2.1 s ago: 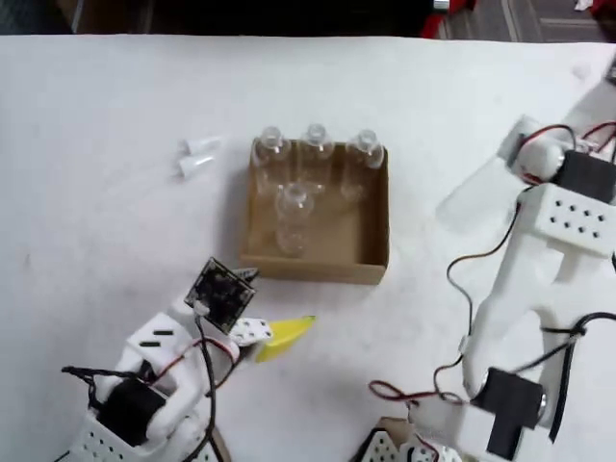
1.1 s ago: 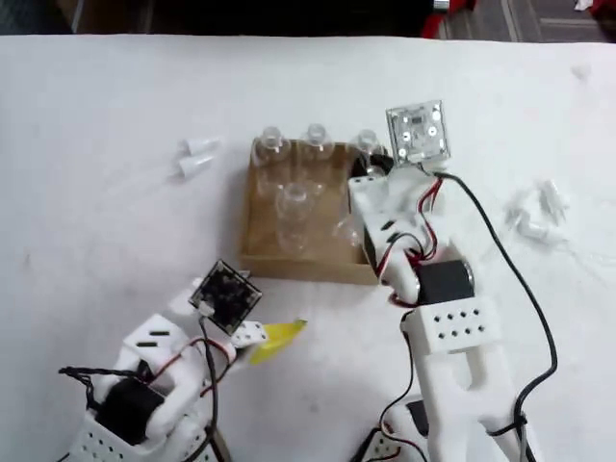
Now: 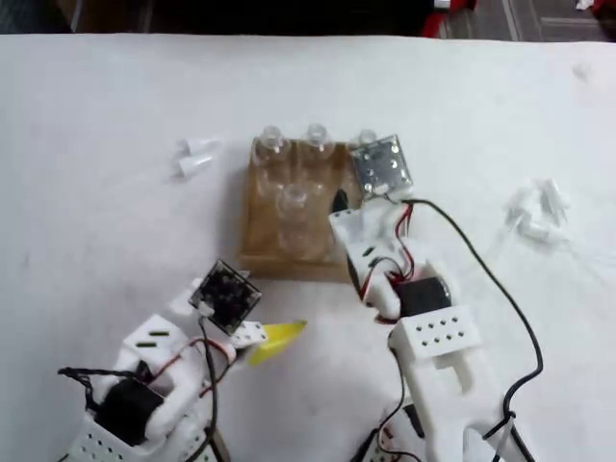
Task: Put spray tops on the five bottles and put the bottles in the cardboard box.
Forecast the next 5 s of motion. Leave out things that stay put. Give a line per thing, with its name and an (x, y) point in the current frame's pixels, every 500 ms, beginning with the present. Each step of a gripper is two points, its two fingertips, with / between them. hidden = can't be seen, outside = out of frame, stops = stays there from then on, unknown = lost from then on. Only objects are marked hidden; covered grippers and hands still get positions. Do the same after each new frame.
white spray top: (191, 167) (191, 167) (191, 167) (191, 167) (191, 167) (191, 167) hidden hidden hidden hidden (173, 192)
left gripper: (250, 272)/(307, 321) (250, 272)/(307, 321) (213, 249)/(268, 279) (199, 186)/(238, 215) (185, 123)/(209, 151) (197, 117)/(218, 139) (200, 134)/(218, 153) (198, 143)/(209, 159) (201, 141)/(211, 156) (194, 113)/(207, 127) (167, 86)/(189, 97)
right gripper: (340, 190)/(362, 186) (345, 176)/(375, 170) (438, 162)/(476, 167) (450, 188)/(483, 195) (462, 214)/(489, 223) (460, 217)/(487, 226) (456, 217)/(483, 226) (449, 215)/(476, 223) stops

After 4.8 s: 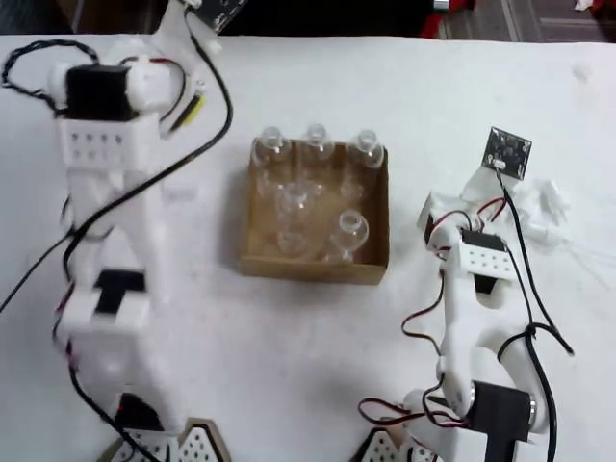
white spray top: hidden (151, 85) (218, 79) (247, 60) (256, 36) (261, 27) (266, 23) (272, 31) (282, 43) (285, 62) (282, 86)
left gripper: (185, 89)/(200, 102) (141, 82)/(172, 90) (208, 65)/(240, 77) (238, 48)/(266, 56) (247, 23)/(274, 30) (253, 15)/(279, 22) (258, 12)/(284, 17) (263, 19)/(289, 25) (274, 32)/(299, 39) (278, 51)/(302, 58) (275, 74)/(297, 80)

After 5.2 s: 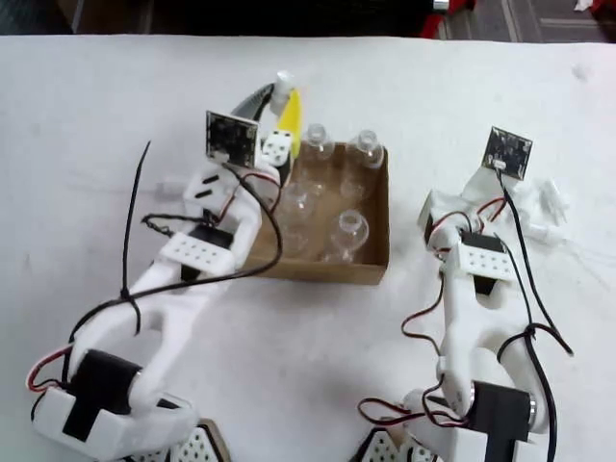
white spray top: (281, 95) (281, 102) (281, 109) (279, 124) (278, 140) (277, 146) stops
left gripper: (274, 84)/(295, 90) (274, 91)/(295, 97) (274, 98)/(295, 104) (259, 98)/(287, 105) (244, 98)/(279, 106) (185, 114)/(224, 124) (154, 154)/(181, 173) (169, 164)/(189, 189) (177, 169)/(191, 192) (177, 167)/(188, 183) (163, 153)/(174, 168)

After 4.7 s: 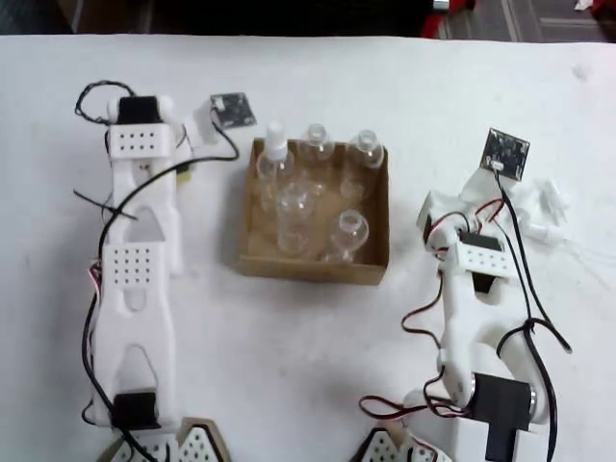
white spray top: hidden hidden hidden (182, 167) (192, 142) (243, 111) (251, 108) (258, 105) (264, 106) (269, 113) (282, 141)
left gripper: (177, 166)/(187, 180) (154, 144)/(166, 160) (163, 158)/(185, 173) (168, 162)/(200, 173) (174, 126)/(211, 126) (223, 95)/(256, 91) (233, 92)/(263, 88) (242, 88)/(270, 85) (249, 89)/(276, 85) (253, 93)/(280, 91) (271, 125)/(297, 126)

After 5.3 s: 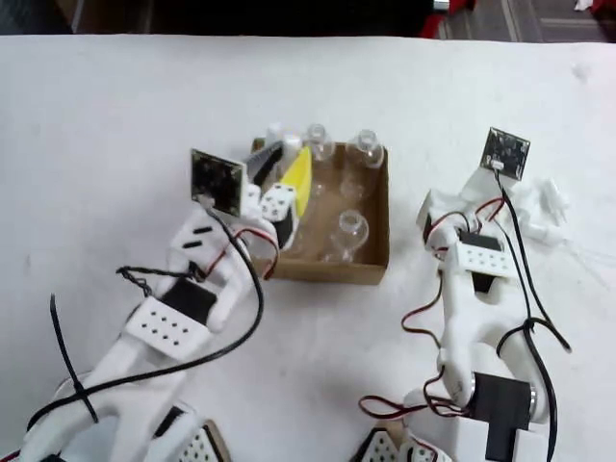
white spray top: (290, 158) (292, 167) (290, 183) (288, 187) (289, 200) stops
left gripper: (282, 143)/(307, 146) (285, 154)/(309, 159) (283, 168)/(307, 173) (281, 172)/(305, 177) (280, 181)/(316, 186) (275, 170)/(308, 179) (220, 189)/(258, 193) (151, 206)/(185, 201) (160, 209)/(189, 209) (161, 208)/(169, 210) (167, 208)/(177, 210)
right gripper: (447, 214)/(474, 221) (447, 214)/(474, 221) (447, 214)/(474, 221) (447, 214)/(474, 221) (447, 214)/(474, 221) (447, 214)/(474, 221) (447, 214)/(474, 221) (450, 215)/(477, 222) (455, 217)/(481, 225) (457, 214)/(483, 223) (477, 201)/(503, 210)

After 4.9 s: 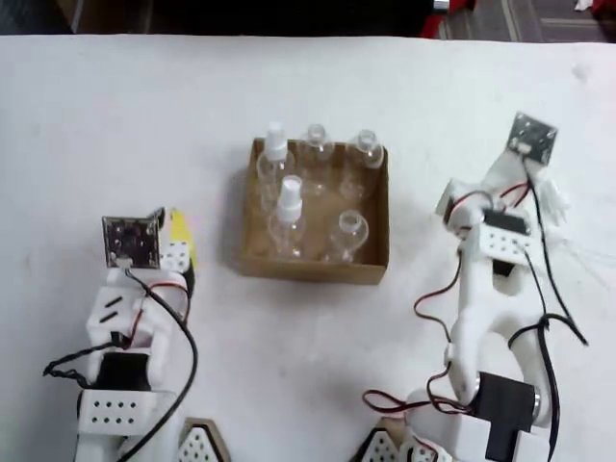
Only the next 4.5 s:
white spray top: hidden hidden (520, 209) hidden hidden hidden hidden hidden hidden (547, 96)
left gripper: (164, 207)/(174, 209) (178, 211)/(191, 214) (183, 208)/(193, 211) stops
right gripper: (466, 206)/(492, 215) (520, 181)/(547, 193) (527, 185)/(555, 199) (522, 190)/(549, 204) (516, 194)/(542, 208) (514, 196)/(535, 207) (518, 189)/(535, 199) (527, 171)/(545, 181) (568, 115)/(588, 126) (535, 79)/(570, 85)

